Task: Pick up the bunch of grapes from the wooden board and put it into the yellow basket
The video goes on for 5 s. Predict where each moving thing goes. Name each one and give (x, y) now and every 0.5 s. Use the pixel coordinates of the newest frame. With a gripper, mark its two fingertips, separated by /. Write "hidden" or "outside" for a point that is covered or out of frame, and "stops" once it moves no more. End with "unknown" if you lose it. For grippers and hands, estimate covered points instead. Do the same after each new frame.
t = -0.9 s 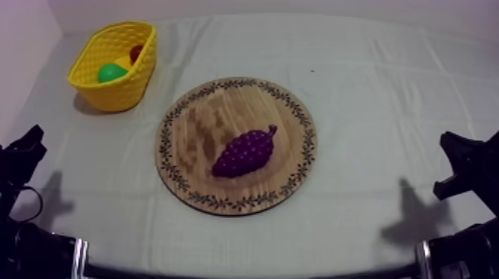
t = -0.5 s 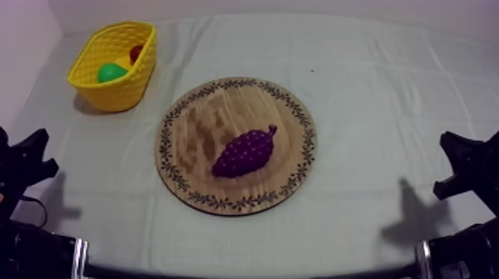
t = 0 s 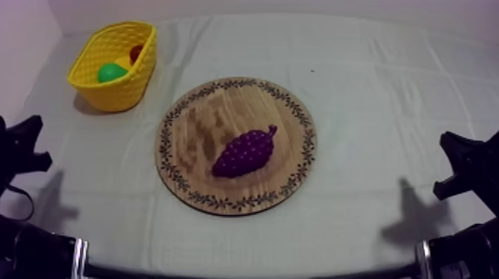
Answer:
purple bunch of grapes: (245, 153) (245, 153) (245, 153) (245, 153) (245, 153) (245, 153) (245, 153) (244, 153) (225, 140) (173, 100) (122, 44)
left gripper: (50, 159)/(40, 118) (20, 89)/(36, 54) (77, 32)/(108, 12) (189, 93)/(208, 66) (217, 147)/(243, 121) (244, 168)/(234, 140) (262, 175)/(235, 144) (261, 171)/(238, 142) (239, 157)/(220, 130) (187, 113)/(166, 92) (138, 46)/(108, 40)

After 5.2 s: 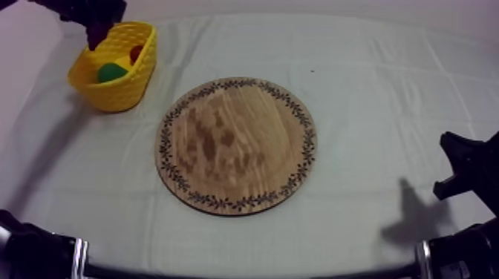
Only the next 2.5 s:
purple bunch of grapes: (101, 21) (111, 51) (127, 66) stops
green toy fruit: (112, 76) (112, 76) (104, 82) stops
left gripper: (119, 19)/(84, 19) (125, 44)/(95, 44) (126, 34)/(72, 41) (66, 21)/(28, 35) (53, 79)/(28, 76) (51, 154)/(40, 129)

